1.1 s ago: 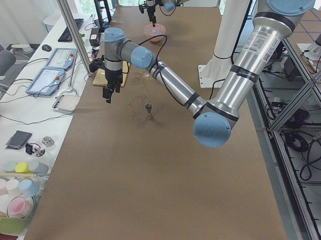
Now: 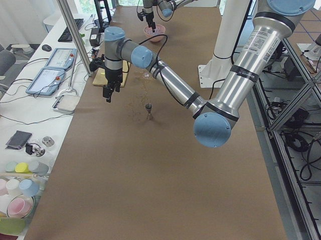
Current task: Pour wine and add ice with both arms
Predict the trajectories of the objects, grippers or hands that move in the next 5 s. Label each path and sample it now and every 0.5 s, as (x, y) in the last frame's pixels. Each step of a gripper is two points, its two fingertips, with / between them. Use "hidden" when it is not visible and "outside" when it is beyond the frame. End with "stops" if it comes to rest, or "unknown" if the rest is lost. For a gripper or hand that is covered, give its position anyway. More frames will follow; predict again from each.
clear ice cube: (154, 32) (154, 32) (153, 31) (153, 30) (150, 28) (146, 26) (144, 30) (143, 39) (143, 48) (144, 57) (145, 64)
robot's left gripper: (109, 102)/(117, 92) (109, 101)/(117, 92) (109, 101)/(117, 91) (109, 100)/(118, 91) (110, 100)/(119, 91) (110, 107)/(119, 97) (107, 114)/(116, 103) (105, 123)/(115, 112) (106, 126)/(115, 115) stops
robot's right gripper: (152, 32)/(149, 27) (153, 32)/(150, 27) (153, 32)/(151, 28) (153, 31)/(152, 30) (150, 27)/(149, 26) (144, 25)/(143, 25) (142, 30)/(141, 30) (140, 42)/(139, 42) (139, 50)/(139, 49) (140, 52)/(140, 50) (140, 46)/(140, 44)

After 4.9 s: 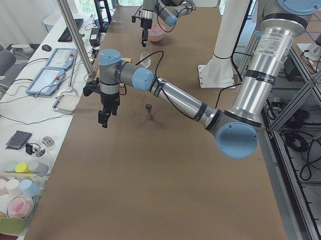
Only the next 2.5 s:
robot's left gripper: (105, 127)/(114, 116) (102, 131)/(111, 119) (111, 140)/(118, 126) (121, 156)/(128, 139) (134, 169)/(139, 152) (141, 179)/(145, 161)
robot's right gripper: (141, 49)/(140, 46) (139, 28)/(140, 25) (141, 15)/(141, 11) (144, 6)/(144, 1) (151, 2)/outside (152, 0)/outside

